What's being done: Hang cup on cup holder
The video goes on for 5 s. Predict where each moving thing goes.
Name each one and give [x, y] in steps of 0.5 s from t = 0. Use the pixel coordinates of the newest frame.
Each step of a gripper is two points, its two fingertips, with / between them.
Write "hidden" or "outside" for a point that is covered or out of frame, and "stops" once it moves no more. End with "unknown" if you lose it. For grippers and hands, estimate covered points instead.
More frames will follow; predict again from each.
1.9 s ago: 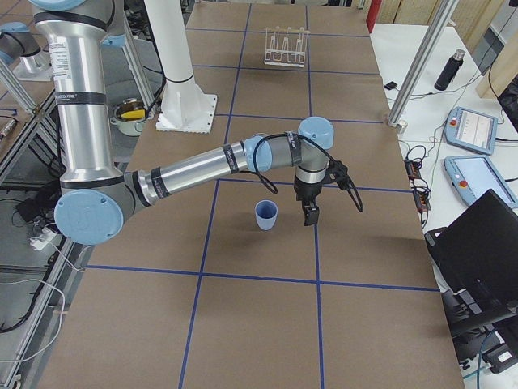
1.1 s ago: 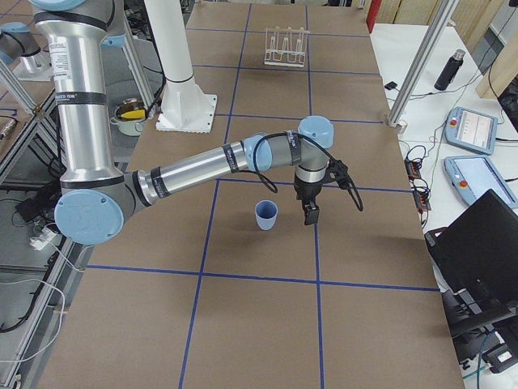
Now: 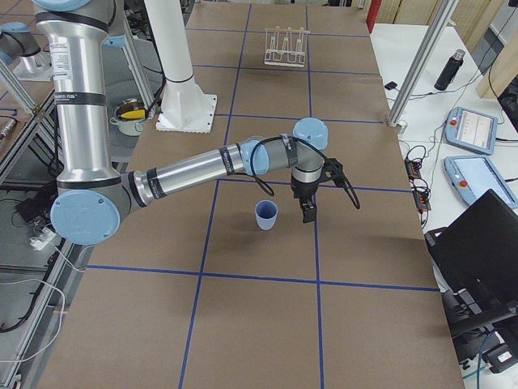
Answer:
light blue cup: [266, 215] [266, 215] [266, 215] [266, 215] [266, 216] [270, 206] [274, 194] [278, 181] [284, 148] [291, 116] [293, 106]
robot's left gripper: outside/[290, 4] outside/[290, 4] outside/[291, 4] outside/[291, 5] outside/[291, 5] outside/[291, 5] outside/[291, 5] outside/[296, 5] [309, 11]/[307, 16] [308, 29]/[307, 30] [303, 41]/[303, 40]
robot's right gripper: [297, 198]/[306, 221] [288, 198]/[296, 220] [273, 202]/[282, 224] [267, 206]/[275, 226] [268, 212]/[276, 230] [268, 219]/[272, 228] [272, 211]/[272, 212] [283, 188]/[283, 189] [297, 148]/[297, 149] [298, 123]/[298, 124] [297, 118]/[297, 119]

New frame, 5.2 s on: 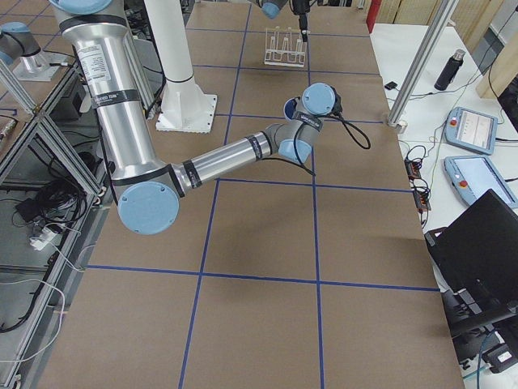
light blue cup: [293, 109] [283, 97] [273, 85] [273, 67] [278, 50] [280, 43] [282, 39] [283, 37] stops
robot's left gripper: [303, 44]/[302, 42] [302, 45]/[302, 43] [301, 45]/[302, 43] [297, 49]/[299, 42] [290, 49]/[295, 34] [287, 45]/[293, 26] [285, 44]/[292, 24] [283, 42]/[290, 21] [280, 42]/[288, 21] [279, 43]/[286, 22] [277, 43]/[283, 26]
robot's right gripper: [298, 120]/[299, 121] [288, 112]/[288, 113] [269, 100]/[269, 101] [275, 72]/[275, 74] [278, 58]/[277, 59] [278, 52]/[278, 53] [279, 46]/[279, 47] stops

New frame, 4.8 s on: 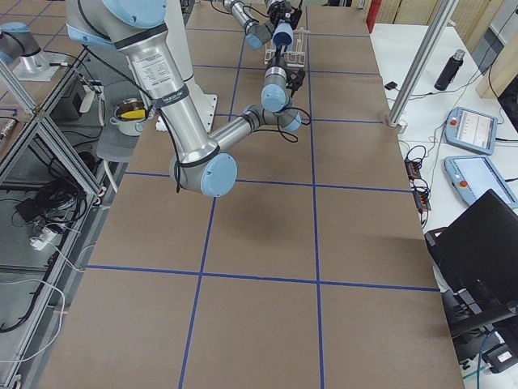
light blue cup: [283, 35] [289, 33] [294, 30] [305, 26] [321, 19] [336, 12] [332, 14] [328, 16] [324, 18] [314, 24] [306, 30]
robot's left gripper: [278, 43]/[285, 23] [274, 45]/[280, 30] [278, 41]/[284, 25] [301, 28]/[306, 13] [320, 16]/[323, 8] [330, 9]/[332, 7] [328, 6]/[329, 8] [325, 6]/[325, 9] [319, 11]/[319, 16] [308, 15]/[307, 22] [304, 23]/[303, 30]
robot's right gripper: [279, 46]/[279, 47] [283, 41]/[278, 51] [285, 43]/[278, 62] [291, 71]/[287, 92] [307, 122]/[309, 145] [326, 153]/[333, 179] [336, 175]/[343, 201] [344, 191]/[354, 216] [336, 186]/[348, 209] [330, 175]/[344, 196] [327, 172]/[340, 193]

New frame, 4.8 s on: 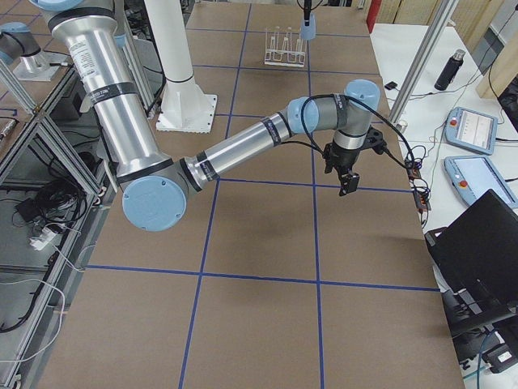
light blue cup: [308, 28] [304, 33] [302, 35] [300, 37] [298, 38] [298, 43] [299, 48] stops
robot's left gripper: [305, 20]/[304, 27] [302, 26]/[300, 34] [300, 27]/[299, 34] [298, 28]/[297, 36] [296, 30]/[295, 37] [296, 32]/[295, 39] [297, 32]/[295, 40] [305, 14]/[300, 23] outside/[301, 6] stops
robot's right gripper: [328, 173]/[341, 194] [325, 172]/[339, 192] [325, 171]/[338, 191] [325, 168]/[338, 189] [325, 167]/[338, 188] [325, 167]/[338, 188] [325, 166]/[338, 187] [326, 166]/[339, 188] [320, 170]/[332, 192] [298, 182]/[308, 205] [293, 199]/[302, 222]

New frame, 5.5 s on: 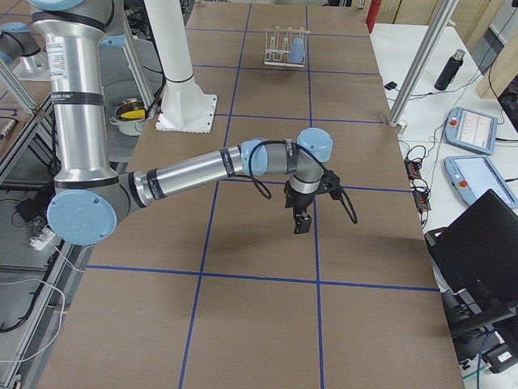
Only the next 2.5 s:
robot's left gripper: outside outside outside/[295, 0] outside/[290, 2] stops
robot's right gripper: [288, 208]/[297, 232] [287, 211]/[295, 235] [289, 211]/[296, 235] [286, 212]/[292, 236] [285, 213]/[291, 238] [284, 215]/[290, 240]

